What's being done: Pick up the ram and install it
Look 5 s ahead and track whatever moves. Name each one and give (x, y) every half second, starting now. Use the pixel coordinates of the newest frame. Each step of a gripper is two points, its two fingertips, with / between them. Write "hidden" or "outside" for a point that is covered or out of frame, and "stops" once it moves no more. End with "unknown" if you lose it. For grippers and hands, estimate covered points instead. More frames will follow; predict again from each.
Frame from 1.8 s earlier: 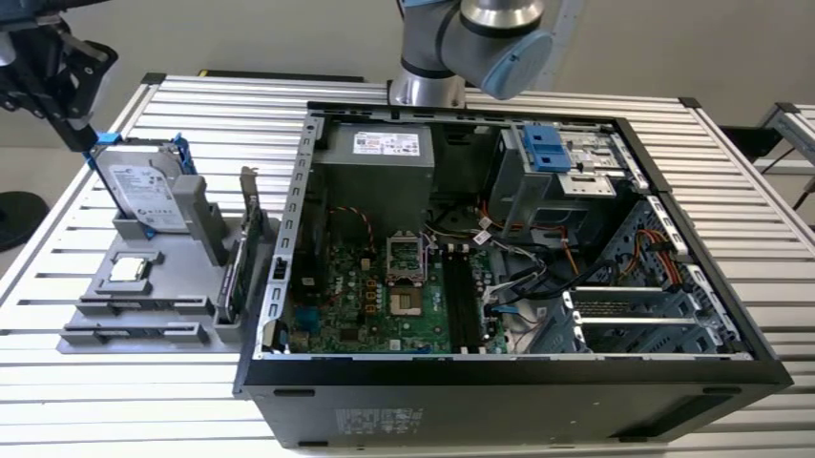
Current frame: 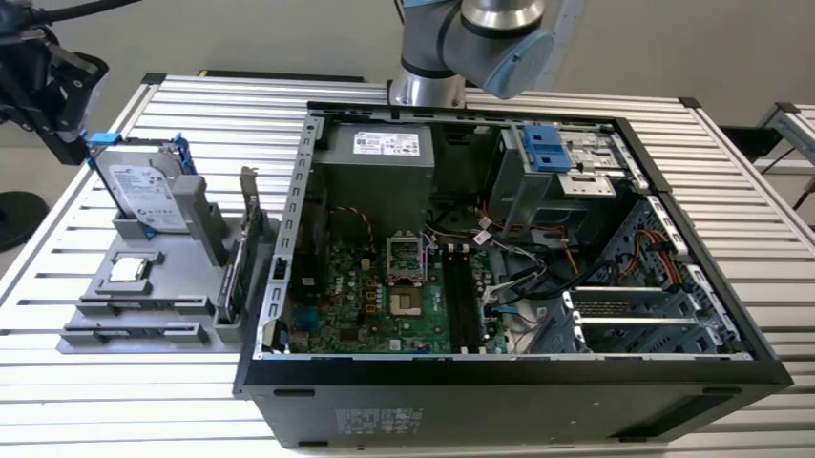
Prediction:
gripper: (76, 158)/(76, 158) (74, 162)/(74, 162) (71, 166)/(71, 166) (67, 172)/(67, 172) (63, 177)/(63, 177) (59, 183)/(59, 183) (55, 188)/(55, 188) (51, 194)/(51, 194) (47, 200)/(47, 200) (44, 205)/(44, 205) (41, 208)/(41, 208)

